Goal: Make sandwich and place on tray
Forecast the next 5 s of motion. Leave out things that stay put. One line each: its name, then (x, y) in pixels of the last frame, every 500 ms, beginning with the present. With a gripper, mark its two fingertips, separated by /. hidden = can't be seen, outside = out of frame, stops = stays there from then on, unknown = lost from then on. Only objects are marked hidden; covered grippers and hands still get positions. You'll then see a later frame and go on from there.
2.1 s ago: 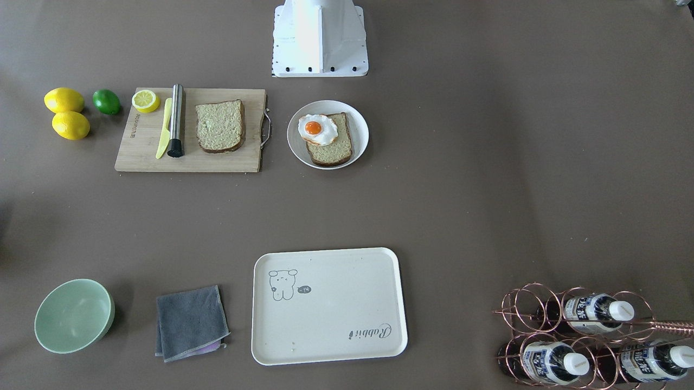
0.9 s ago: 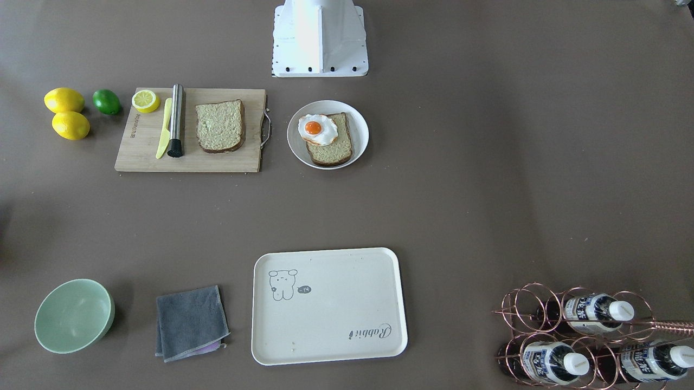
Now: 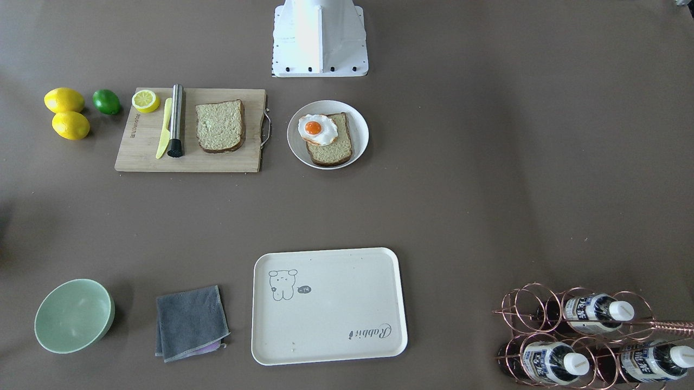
robot's left gripper: outside outside outside outside outside outside outside outside (692, 144)/(654, 140) (623, 144)/(586, 138) (552, 156)/(515, 152)
robot's right gripper: outside outside outside outside outside outside outside outside outside outside (72, 159)/(27, 174)

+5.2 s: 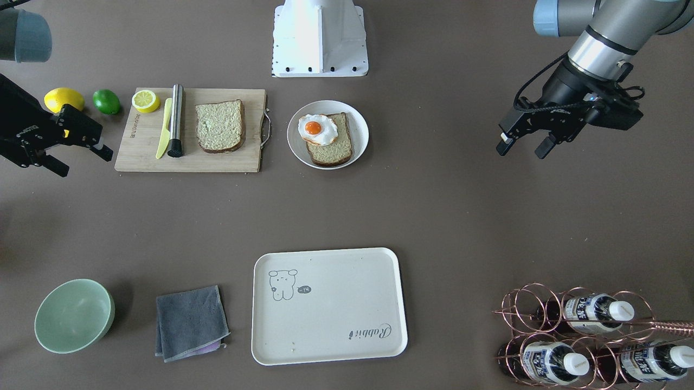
plain bread slice: (220, 126) (220, 126) (220, 126) (220, 126) (220, 126) (222, 125) (225, 125) (229, 123) (239, 117) (267, 117) (302, 118)
robot's right gripper: (109, 158)/(68, 172) (168, 143)/(133, 155) (203, 130)/(171, 141) (217, 124)/(190, 132) (215, 123)/(192, 130) (214, 124)/(193, 130) (213, 127)/(195, 132) (210, 127)/(208, 127) (215, 117)/(214, 118) (254, 120)/(253, 121) (287, 115)/(286, 116)

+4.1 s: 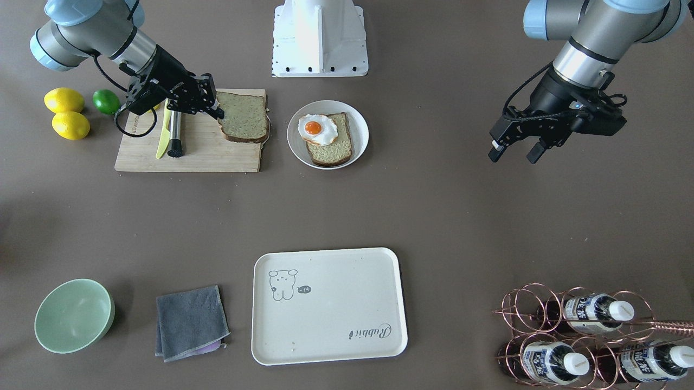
plain bread slice: (242, 116) (276, 117) (311, 118) (319, 120) (321, 122) (321, 125) stops
robot's left gripper: (529, 161)/(493, 160) (529, 163)/(493, 162) (529, 166)/(494, 165) (529, 169)/(494, 168) (529, 170)/(494, 169) (530, 171)/(495, 170) (530, 174)/(495, 173) (529, 175)/(494, 174) (521, 172)/(487, 171) (473, 162)/(441, 159) (439, 152)/(409, 150)
robot's right gripper: (222, 117)/(220, 117) (264, 119)/(263, 120) (293, 116)/(292, 117) (300, 121)/(299, 122) (301, 123)/(300, 123) (302, 127)/(300, 128) (309, 128)/(303, 130) (310, 131)/(292, 139) (303, 136)/(276, 148) (268, 154)/(240, 164) (248, 162)/(221, 171)

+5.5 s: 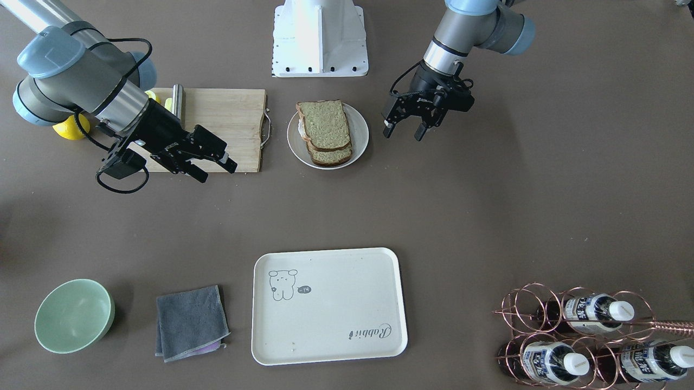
plain bread slice: (325, 126) (325, 126) (325, 126) (325, 126) (325, 126) (324, 127) (319, 131) (323, 140) (328, 149) (330, 178) (328, 232)
white round plate: (327, 134) (327, 134) (327, 134) (327, 134) (327, 134) (327, 135) (326, 137) (330, 146) (335, 156) (338, 184) (336, 237)
bread slice: (329, 140) (329, 140) (329, 140) (329, 140) (329, 140) (327, 141) (324, 144) (328, 153) (334, 163) (337, 191) (336, 243)
robot's left gripper: (416, 140)/(387, 137) (398, 129)/(371, 125) (384, 128)/(360, 125) (380, 132)/(361, 130) (371, 134)/(358, 133) (368, 137)/(357, 136) (364, 137)/(361, 137) (362, 136)/(361, 136) (367, 140)/(366, 140) (382, 173)/(381, 173) (375, 223)/(374, 223)
robot's right gripper: (234, 170)/(208, 179) (229, 173)/(203, 182) (229, 174)/(202, 182) (229, 175)/(202, 183) (227, 176)/(201, 184) (225, 178)/(198, 186) (225, 179)/(198, 186) (225, 179)/(198, 186) (223, 178)/(196, 186) (218, 178)/(191, 185) (217, 178)/(190, 185)

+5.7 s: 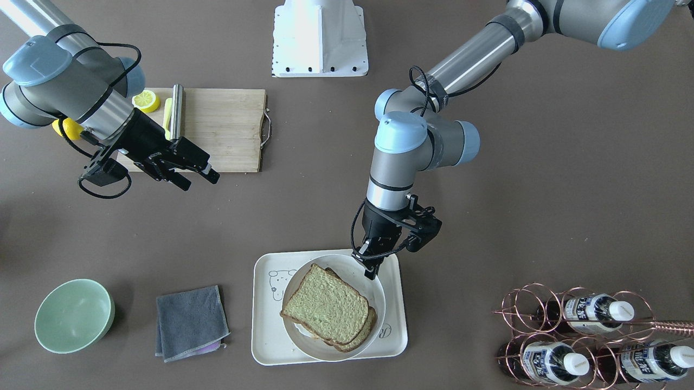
robot's left gripper: (372, 276)/(371, 276) (369, 274)/(367, 275) (378, 267)/(361, 278) (407, 257)/(381, 273) (478, 219)/(447, 229) (588, 173)/(553, 179) outside/(669, 147) outside outside outside outside
robot's right gripper: (217, 181)/(190, 187) (218, 181)/(192, 188) (219, 182)/(192, 188) (211, 186)/(184, 193) (166, 196)/(139, 199) (46, 220)/(5, 222) outside outside outside stops

